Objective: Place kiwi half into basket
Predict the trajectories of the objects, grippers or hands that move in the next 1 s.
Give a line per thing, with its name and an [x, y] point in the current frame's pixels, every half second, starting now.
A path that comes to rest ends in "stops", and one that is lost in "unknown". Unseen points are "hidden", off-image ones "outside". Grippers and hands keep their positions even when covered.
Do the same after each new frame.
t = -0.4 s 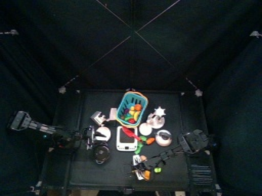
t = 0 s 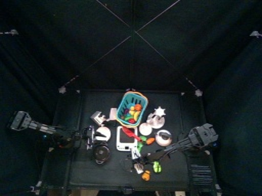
kiwi half: [126, 161] [123, 130] [126, 114]
robot's right gripper: [130, 163] [125, 131] [127, 115]

